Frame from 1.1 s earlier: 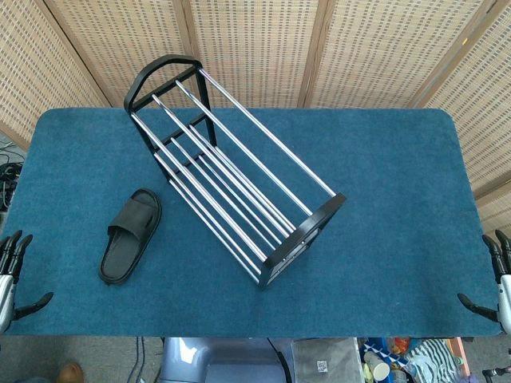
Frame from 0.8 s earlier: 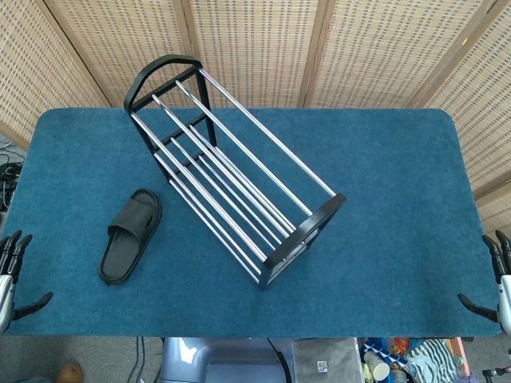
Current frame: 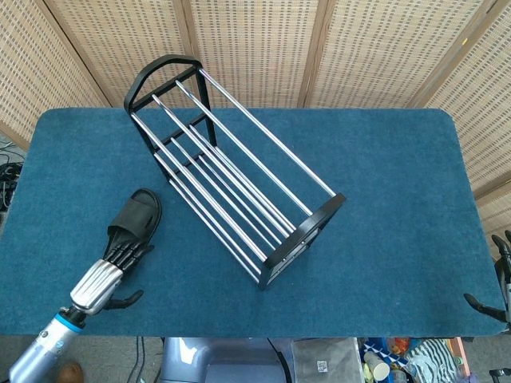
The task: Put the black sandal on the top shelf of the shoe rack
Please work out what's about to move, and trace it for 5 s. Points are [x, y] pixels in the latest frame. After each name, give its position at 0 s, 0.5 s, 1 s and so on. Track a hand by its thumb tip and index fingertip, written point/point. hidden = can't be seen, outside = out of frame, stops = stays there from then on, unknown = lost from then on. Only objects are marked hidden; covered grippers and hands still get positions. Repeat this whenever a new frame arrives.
black sandal: [130, 235] [130, 235] [129, 235] [119, 231] [117, 230] [117, 230] [117, 230] [117, 229] [116, 225] [106, 223] [113, 212]
left robot hand: [143, 291]/[153, 246] [157, 314]/[167, 267] [145, 303]/[148, 258] [106, 275]/[97, 232] [81, 268]/[59, 219] [85, 261]/[65, 210] [101, 255]/[84, 207] [114, 253]/[95, 209] [115, 249]/[103, 213] [102, 250]/[90, 212] [107, 243]/[93, 197]
right robot hand: [464, 294]/[492, 235] [460, 296]/[485, 237] [461, 295]/[489, 236] [461, 296]/[487, 237] [460, 297]/[486, 237] [459, 297]/[485, 238] [459, 296]/[485, 237] [460, 295]/[485, 236] [458, 296]/[483, 237] stops

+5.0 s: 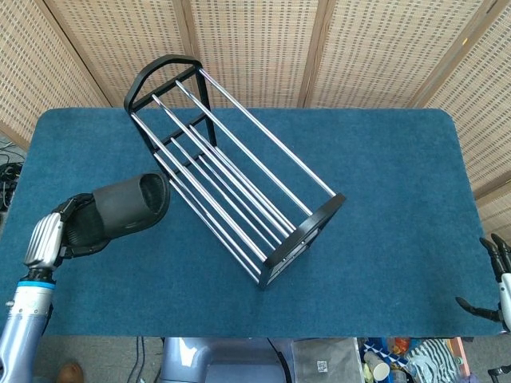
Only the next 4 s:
black sandal: [113, 212] [144, 177] [192, 160] [200, 154] stops
left robot hand: [107, 243]/[93, 197] [130, 212]/[117, 166] [177, 194]/[165, 148] [183, 186]/[177, 142] [186, 181]/[174, 129] [184, 183]/[168, 135] [171, 194]/[157, 151] [124, 212]/[114, 160] [54, 224]/[24, 166]
right robot hand: [456, 298]/[480, 238] [458, 296]/[482, 237] [462, 293]/[488, 235] [465, 292]/[492, 235] [466, 292]/[494, 234] [466, 293]/[493, 235] [463, 295]/[490, 237] [461, 296]/[487, 237] [459, 297]/[484, 238]

